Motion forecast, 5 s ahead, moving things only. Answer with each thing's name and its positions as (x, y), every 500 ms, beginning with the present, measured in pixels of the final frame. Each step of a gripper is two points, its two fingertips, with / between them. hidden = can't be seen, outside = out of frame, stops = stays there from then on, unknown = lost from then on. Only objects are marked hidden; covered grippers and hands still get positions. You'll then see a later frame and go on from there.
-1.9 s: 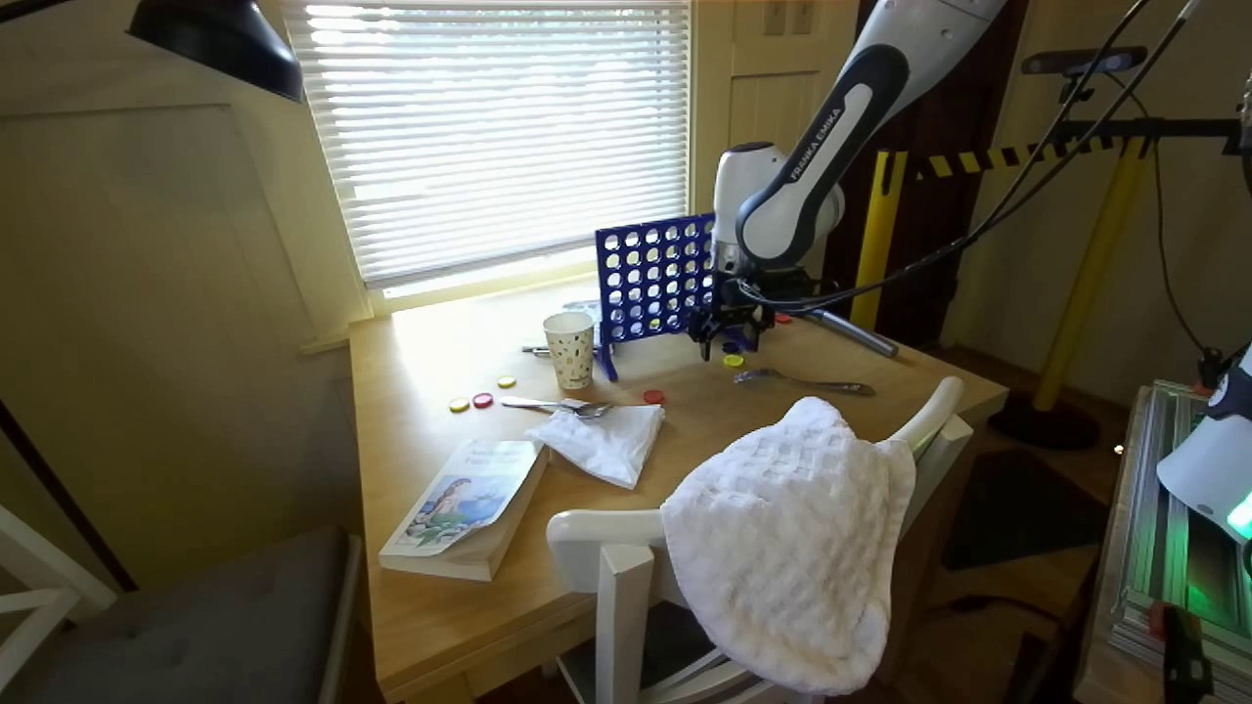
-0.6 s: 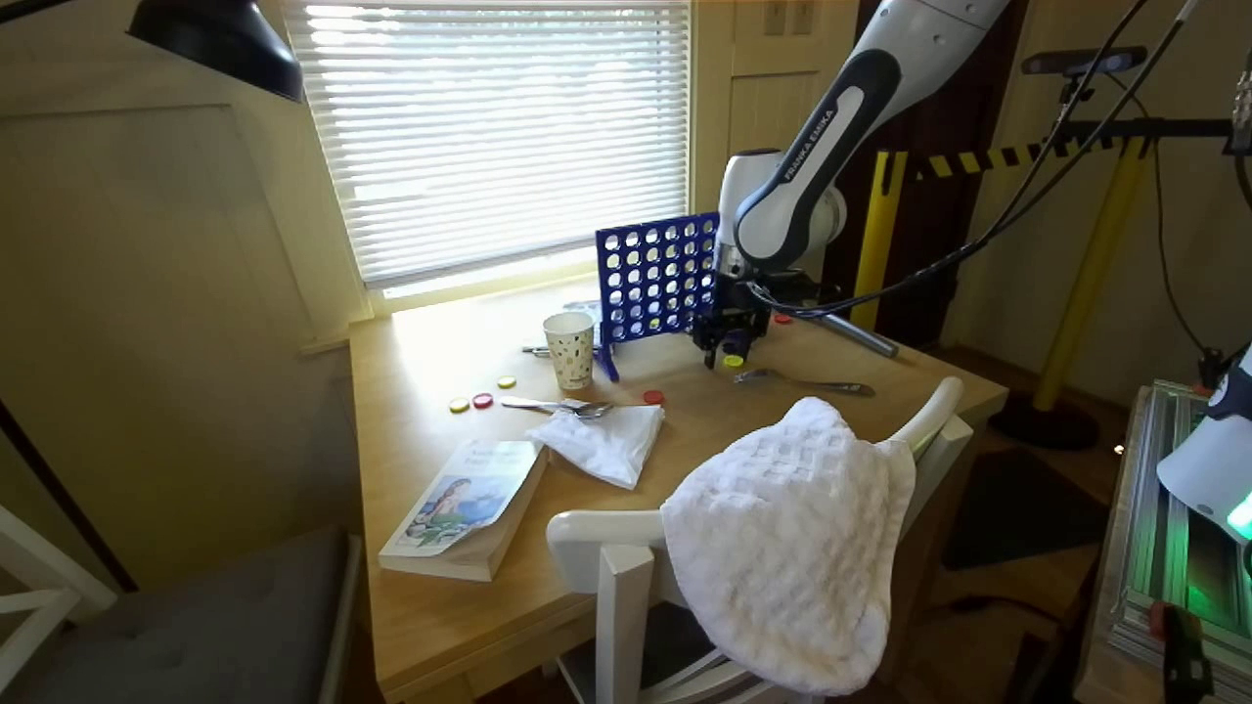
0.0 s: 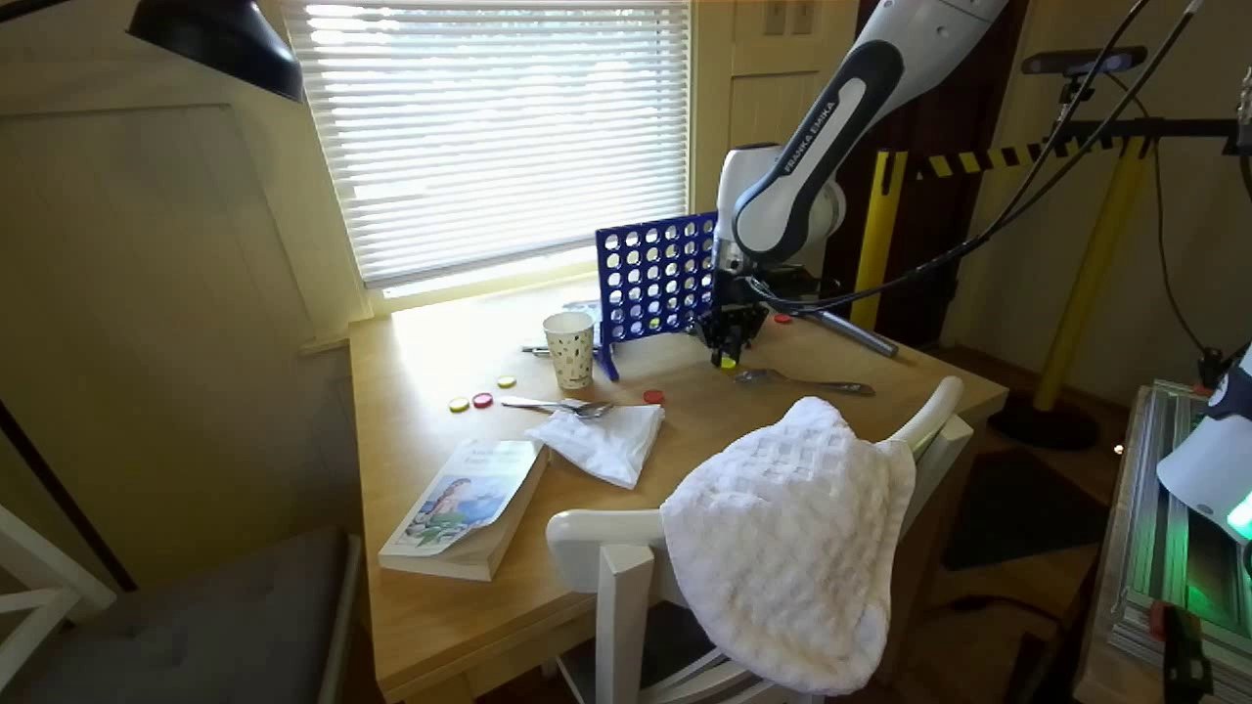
yellow game disc: (730, 362) (726, 354) (715, 314) (701, 274) (702, 264) (702, 265) (696, 257) (685, 242) (661, 191) hidden hidden
gripper: (733, 360)/(717, 364) (728, 352)/(713, 358) (719, 308)/(703, 317) (704, 262)/(686, 270) (707, 259)/(689, 265) (707, 260)/(690, 266) (707, 260)/(690, 266) (691, 236)/(672, 241) (665, 182)/(645, 185) (658, 182)/(639, 185) (656, 182)/(635, 186)

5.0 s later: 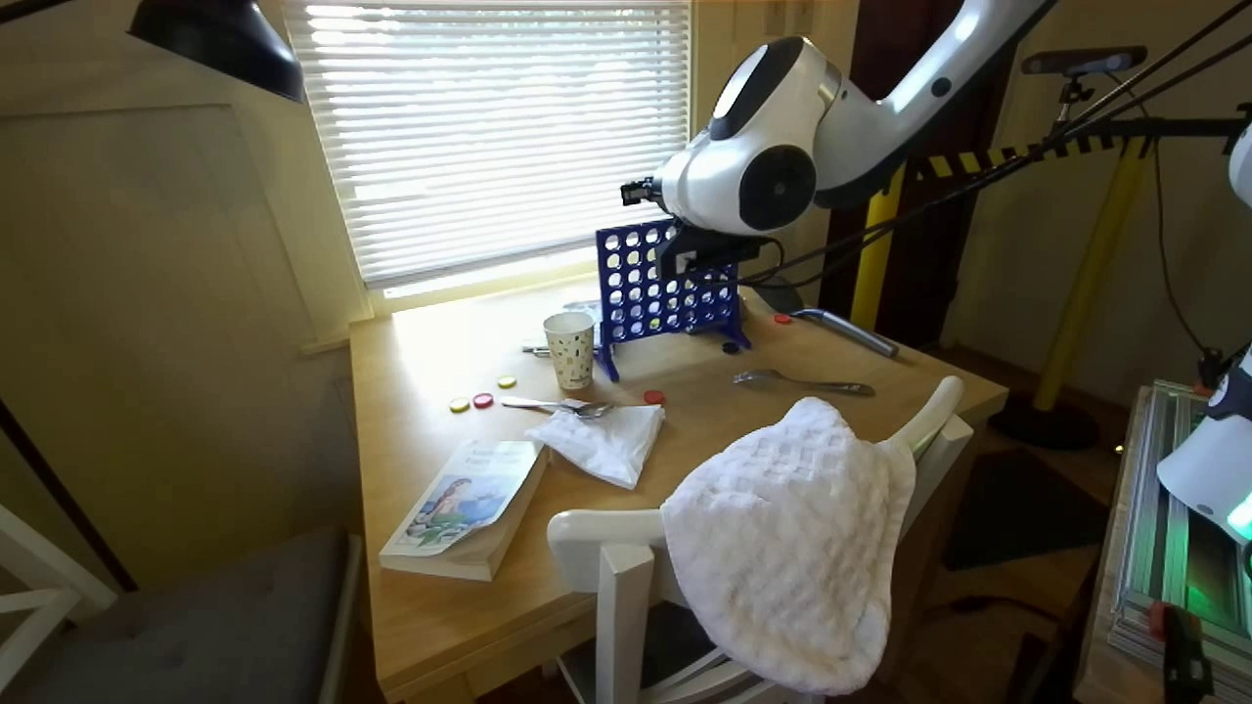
gripper: (656, 182)/(635, 186) (661, 186)/(641, 190) (667, 194)/(647, 198) (661, 187)/(642, 191) (657, 188)/(638, 192) (660, 201)/(641, 205) stops

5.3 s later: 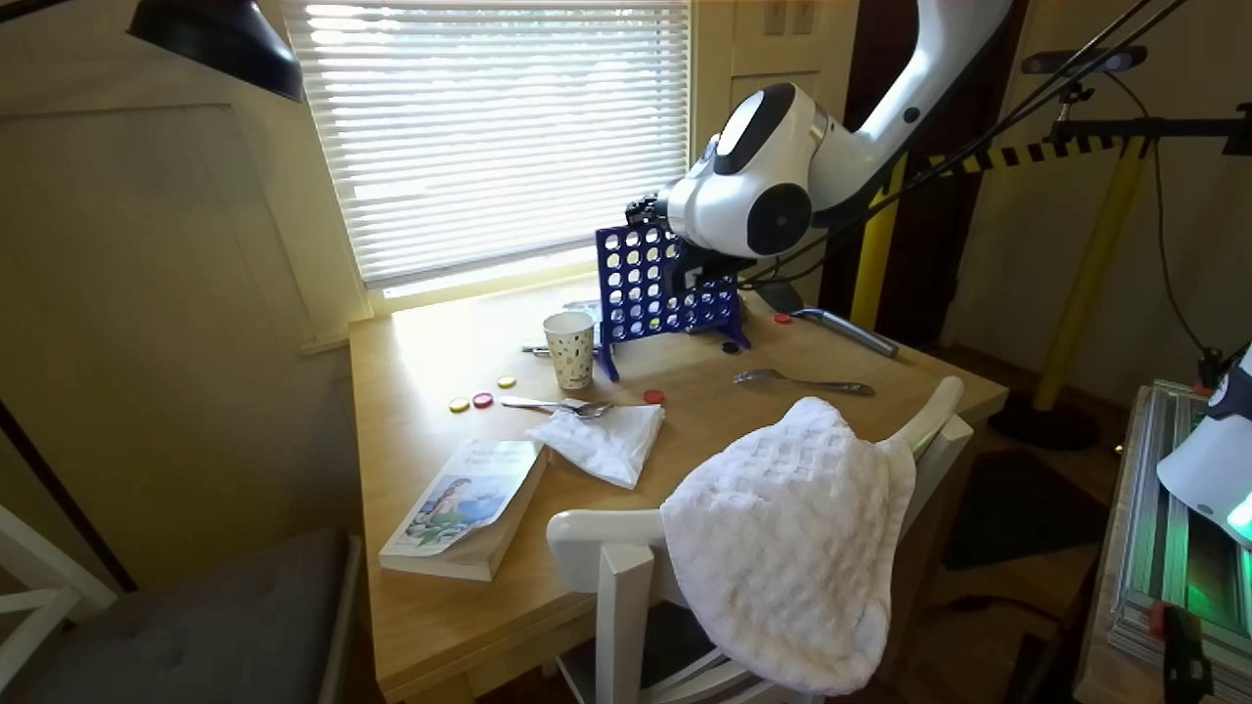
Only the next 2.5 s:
gripper: (652, 200)/(634, 206) (655, 208)/(637, 214) (656, 210)/(635, 217) (670, 204)/(625, 220) (661, 178)/(610, 194) (704, 184)/(645, 202)

